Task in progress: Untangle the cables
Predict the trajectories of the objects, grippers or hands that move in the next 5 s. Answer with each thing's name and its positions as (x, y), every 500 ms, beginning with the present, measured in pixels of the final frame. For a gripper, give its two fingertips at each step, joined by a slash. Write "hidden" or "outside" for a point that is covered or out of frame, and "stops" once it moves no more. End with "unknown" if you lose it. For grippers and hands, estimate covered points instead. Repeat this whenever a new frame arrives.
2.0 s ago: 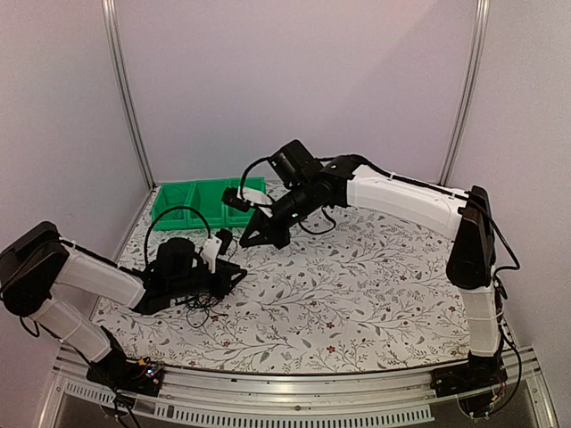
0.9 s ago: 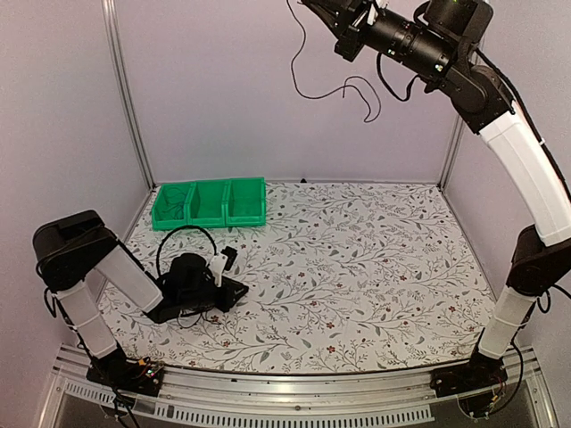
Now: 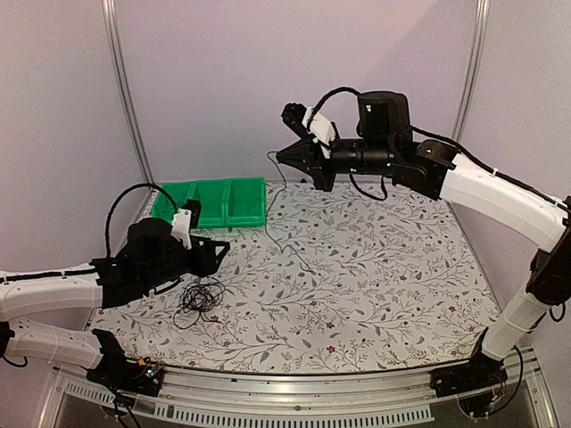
thin black cable: (281, 215) (277, 233) (268, 230) (272, 232) (258, 236) (264, 239) (255, 242) (247, 234) (201, 212) (197, 205) (203, 198)
robot's left gripper: (211, 242)/(229, 246) (248, 238)/(263, 240) (237, 247)/(254, 249) (248, 251)/(262, 253) (235, 257)/(251, 257) (238, 251)/(253, 252) (244, 250)/(254, 251) (240, 238)/(240, 238) (196, 175)/(196, 175) (188, 178)/(188, 178) (196, 172)/(196, 172)
robot's right gripper: (279, 157)/(279, 156) (270, 181)/(270, 180) (268, 179)/(268, 179) (266, 175)/(266, 174) (265, 176)/(266, 175) (264, 183)/(264, 183) (263, 181)/(263, 181) (278, 176)/(278, 175) (292, 241)/(295, 235) (287, 241)/(290, 234) (303, 241)/(306, 232)

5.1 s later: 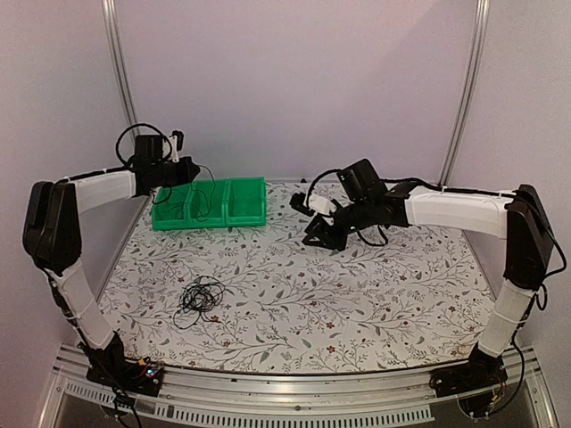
thin black cable: (200, 301) (200, 301) (200, 301) (200, 301) (200, 301) (200, 301) (200, 301) (200, 301) (199, 297) (216, 263) (239, 213)
thin black cable: (201, 297) (201, 297) (201, 297) (201, 297) (201, 297) (201, 297) (201, 297) (201, 297) (200, 300) (217, 294) (250, 264)
thin black cable: (200, 300) (200, 300) (200, 300) (200, 300) (200, 300) (200, 300) (200, 300) (200, 300) (199, 302) (217, 298) (252, 267)
robot's left gripper: (197, 170)/(197, 170) (207, 175)/(207, 175) (204, 186)/(204, 186) (197, 195)/(207, 193) (191, 223)/(204, 221) (187, 278)/(200, 274) (191, 266)/(203, 262) (190, 264)/(203, 260) (214, 284)/(224, 282) (226, 282)/(233, 281) (219, 281)/(228, 281)
robot's right gripper: (304, 242)/(307, 232) (315, 260)/(318, 250) (316, 260)/(319, 250) (316, 260)/(318, 249) (294, 247)/(296, 236) (253, 281)/(253, 269) (225, 326)/(224, 310) (219, 316)/(219, 316) (214, 267)/(214, 267) (222, 192)/(222, 192) (230, 140)/(230, 139)

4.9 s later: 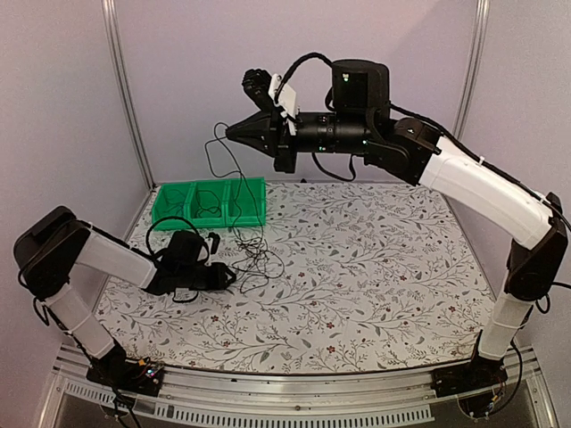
thin black cable: (240, 210) (231, 230) (229, 231) (230, 177) (242, 82) (243, 167) (246, 197) (249, 193) (246, 204) (236, 186) (216, 174)
thin black cable: (253, 260) (236, 284) (237, 283) (239, 282) (240, 289) stops
thin black cable: (255, 263) (237, 287) (238, 285) (240, 285) (243, 292) stops
robot's left gripper: (226, 279)/(234, 278) (181, 244)/(195, 246) (212, 216)/(232, 228) (249, 250)/(256, 255) (245, 276)/(251, 280) (210, 252)/(222, 258) (196, 196)/(213, 204) (218, 157)/(233, 169) (237, 154)/(238, 154) (228, 132)/(228, 132) (210, 115)/(210, 115)
robot's right gripper: (229, 134)/(229, 133) (230, 157)/(230, 157) (223, 163)/(223, 162) (230, 73)/(230, 73) outside (245, 107)/(245, 106) (248, 136)/(248, 135) (248, 138)/(249, 138) (250, 144)/(250, 144) (277, 148)/(293, 138) (288, 174)/(303, 156)

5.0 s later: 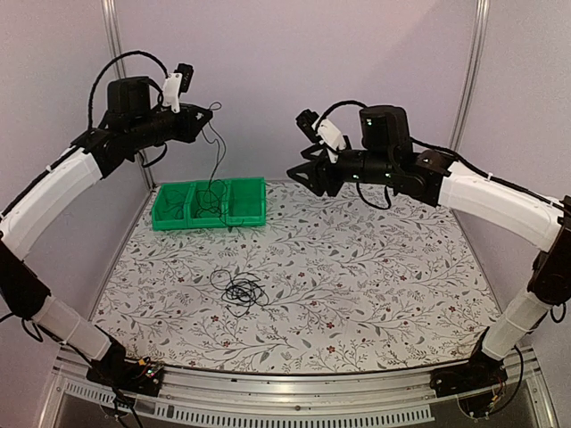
thin black cable: (216, 174) (208, 170) (204, 178) (206, 190) (208, 200) (208, 206) stops
robot's left gripper: (210, 115)/(210, 115) (196, 100)/(196, 100) (189, 112)/(189, 112) (205, 152)/(205, 152) (209, 180)/(209, 180) (217, 201)/(217, 201) (206, 198)/(215, 197) (189, 190)/(202, 190) (210, 259)/(221, 260) (217, 285)/(228, 283) (226, 286)/(233, 284)
robot's right gripper: (288, 174)/(303, 156) (314, 195)/(329, 168) (323, 210)/(336, 181) (324, 216)/(337, 187) (323, 218)/(335, 189) (321, 221)/(332, 192) (318, 224)/(329, 196) (297, 243)/(301, 222) (273, 279)/(275, 264) (269, 293)/(271, 278) (261, 290)/(264, 275)

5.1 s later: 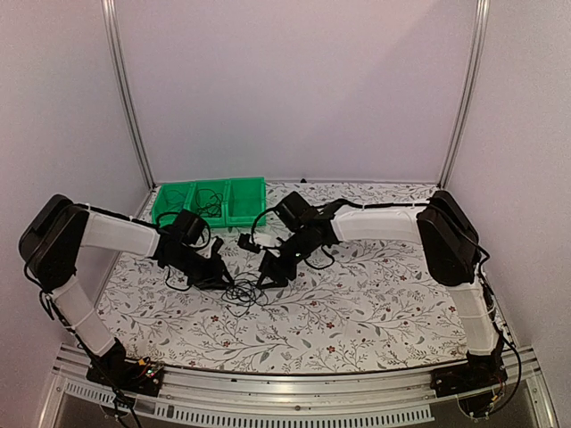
thin black cable: (239, 290) (239, 290) (239, 290) (237, 285) (235, 280) (234, 282) (234, 283) (237, 285) (243, 268) (245, 274) (247, 282)
thin black cable: (242, 292) (242, 293) (241, 293) (240, 290) (239, 286) (238, 288) (238, 289) (239, 290) (247, 277) (250, 281) (251, 287)
robot's left gripper: (227, 286)/(233, 284) (230, 280)/(230, 280) (227, 290)/(232, 288) (232, 291)/(233, 291) (205, 255)/(205, 255) (149, 113)/(149, 113) (197, 263)/(209, 259) (219, 285)/(230, 280) (231, 229)/(231, 229) (152, 77)/(152, 77) (189, 224)/(196, 222)
robot's right gripper: (258, 289)/(261, 273) (250, 292)/(252, 284) (249, 289)/(251, 284) (249, 284)/(251, 280) (251, 281)/(252, 280) (253, 281)/(253, 280) (254, 280)/(254, 280) (254, 280)/(254, 280) (256, 278)/(257, 278) (258, 276)/(258, 276) (265, 281)/(269, 271)

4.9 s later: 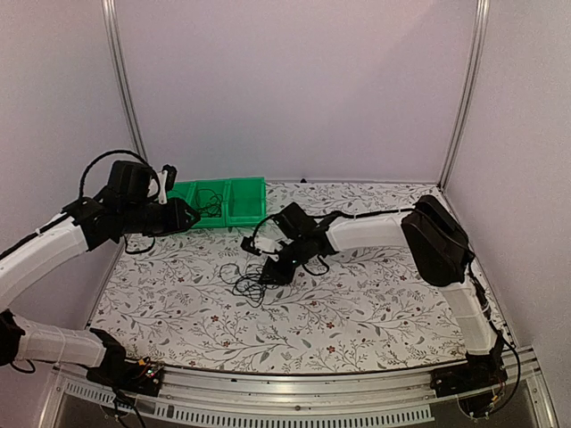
thin black cable: (245, 283) (255, 279) (255, 279) (255, 281) (254, 282) (253, 282) (255, 284) (255, 284) (255, 284) (255, 284) (229, 197)
thin black cable: (251, 287) (255, 285) (255, 285) (255, 287) (255, 288) (255, 289) (257, 290) (257, 290) (257, 290) (255, 289) (245, 305)
robot's left gripper: (191, 219)/(199, 217) (199, 266)/(210, 263) (231, 295)/(240, 290) (251, 278)/(251, 278) (236, 227)/(236, 227) (175, 100)/(175, 100) (194, 222)/(204, 219) (207, 263)/(216, 261) (219, 269)/(228, 267) (258, 261)/(264, 259) (269, 280)/(269, 280)
robot's right gripper: (262, 281)/(266, 271) (268, 267)/(272, 252) (274, 280)/(278, 265) (270, 281)/(274, 266) (262, 272)/(262, 272) (265, 278)/(268, 271) (268, 283)/(274, 270) (273, 265)/(279, 248) (269, 284)/(272, 271) (267, 278)/(267, 278) (240, 169)/(240, 168)

